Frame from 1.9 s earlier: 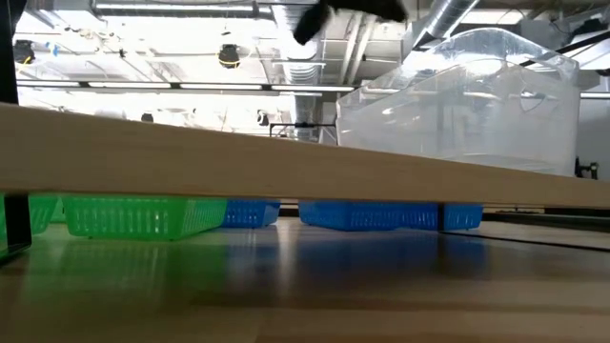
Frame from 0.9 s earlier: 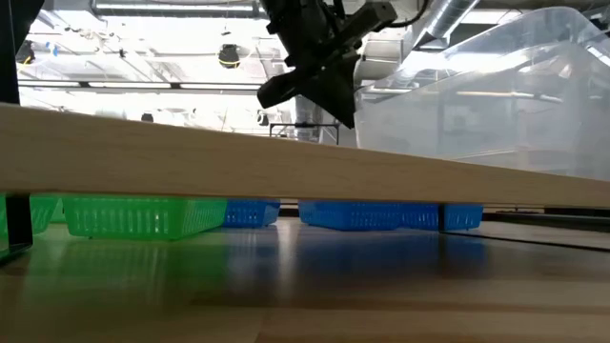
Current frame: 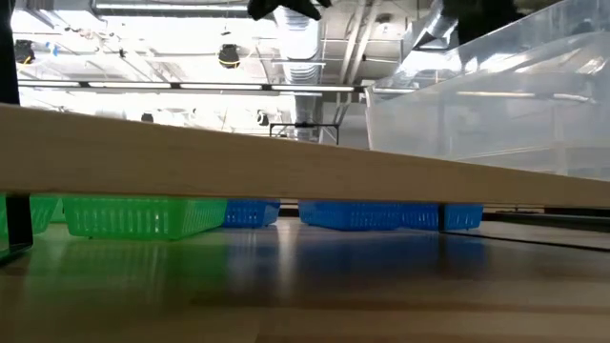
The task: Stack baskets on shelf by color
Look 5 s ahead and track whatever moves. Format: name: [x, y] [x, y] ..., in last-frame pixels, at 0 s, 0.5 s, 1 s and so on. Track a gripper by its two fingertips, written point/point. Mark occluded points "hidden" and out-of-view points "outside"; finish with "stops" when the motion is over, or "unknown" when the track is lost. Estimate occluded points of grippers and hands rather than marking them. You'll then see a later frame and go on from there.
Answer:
clear plastic bin: hidden hidden hidden hidden [411, 155] [392, 100] [373, 85] [354, 70] [349, 57] [355, 17] hidden
blue slotted basket: [431, 207] [431, 207] [431, 207] [454, 207] [490, 208] stops
blue slotted basket: [351, 208] [351, 208] [351, 208] [346, 208] [338, 209] stops
left gripper: [318, 20]/[330, 7] [312, 32]/[324, 18] [308, 38]/[321, 24] [311, 36]/[323, 23] [327, 35]/[335, 25] [351, 42]/[357, 39] [354, 64]/[359, 61] [356, 86]/[361, 82] [353, 83]/[357, 79] [353, 32]/[357, 30] outside
right gripper: [463, 76]/[486, 72] [459, 117]/[489, 115] [452, 157]/[485, 155] [446, 177]/[470, 176] [438, 148]/[450, 148] [422, 96]/[429, 95] [406, 87]/[412, 86] [389, 79]/[396, 77] [383, 72]/[390, 71] outside outside

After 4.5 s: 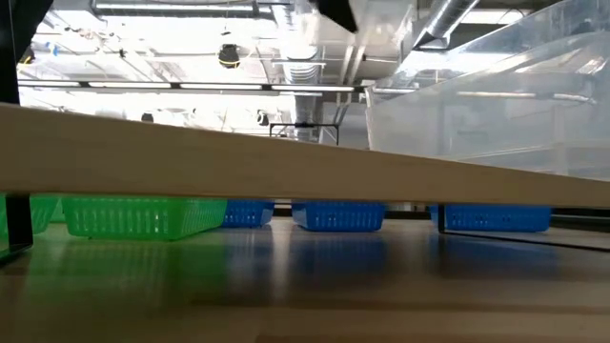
clear plastic bin: [355, 17] hidden hidden hidden [462, 6] [462, 9] [462, 11] [466, 16] [467, 17] [467, 18] [472, 30]
left gripper: [353, 32]/[357, 30] outside outside outside outside outside outside [426, 10]/[433, 4] outside outside [427, 25]/[437, 14]

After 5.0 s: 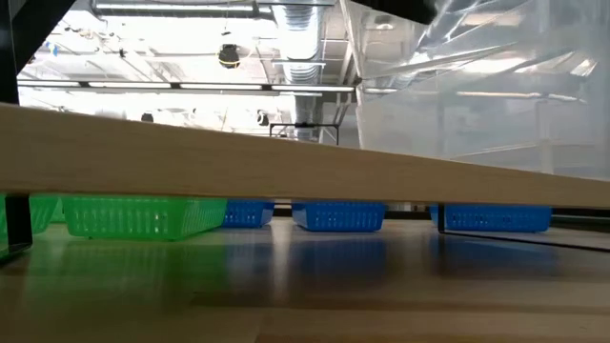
clear plastic bin: [472, 30] [472, 34] [472, 46] [472, 52] [481, 64] [489, 72] stops
left gripper: [427, 25]/[437, 14] [422, 15]/[434, 8] [419, 16]/[436, 10] [417, 6]/[437, 5] outside outside outside [399, 114]/[410, 109] [403, 70]/[414, 63] outside outside

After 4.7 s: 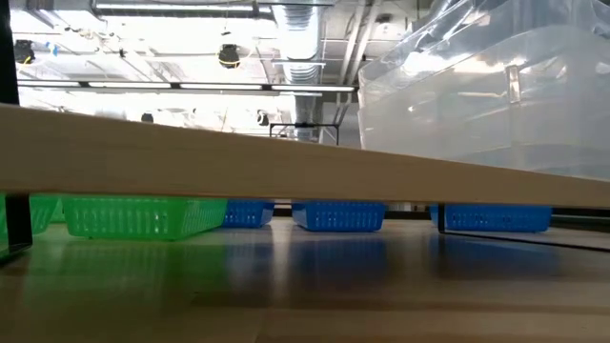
blue slotted basket: [490, 208] [490, 208] [490, 208] [490, 208] [488, 206] hidden [400, 59] [368, 55] [347, 51] [334, 41] [322, 29]
left gripper: outside outside outside outside outside outside outside [307, 14]/[323, 0] [307, 29]/[329, 21] [295, 28]/[312, 23] [280, 23]/[289, 18]
right gripper: outside outside [484, 133]/[515, 133] [496, 176]/[524, 176] [508, 180]/[519, 180] [487, 122]/[495, 122] [432, 63]/[439, 61] [386, 48]/[392, 45] [363, 44]/[370, 42] outside outside

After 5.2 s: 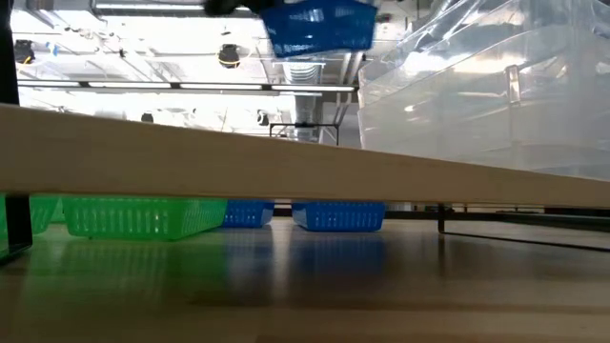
nested clear plastic bins: [491, 98] [491, 98] [491, 98] [491, 98] [502, 100] [507, 101] [509, 101] [509, 101] [509, 101] [507, 99] [504, 96]
clear plastic bin: [488, 72] [488, 72] [488, 72] [488, 72] [499, 74] [504, 75] [505, 75] [505, 75] [505, 75] [503, 74] [501, 70]
blue slotted basket: [317, 25] [290, 4] [291, 34] [344, 68] [389, 70] [405, 85] [407, 97] [405, 97] [405, 97] [405, 97] [395, 93]
left gripper: [274, 21]/[280, 16] outside [217, 11]/[226, 8] [264, 70]/[272, 65] [321, 66]/[329, 59] [319, 62]/[357, 45] [309, 63]/[370, 38] outside outside outside outside

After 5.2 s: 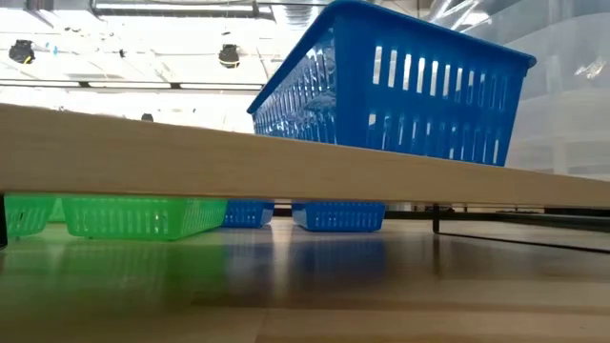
blue slotted basket: [338, 209] [338, 209] [338, 209] [338, 209] [338, 209] [338, 209] [338, 209] [338, 209] [338, 209] [338, 209] [351, 210]
left gripper: outside outside outside outside [190, 66]/[214, 64] [223, 87]/[232, 75] [243, 123]/[261, 115] [259, 147]/[284, 142] [260, 166]/[284, 162] [258, 185]/[275, 182] [272, 187]/[279, 185]

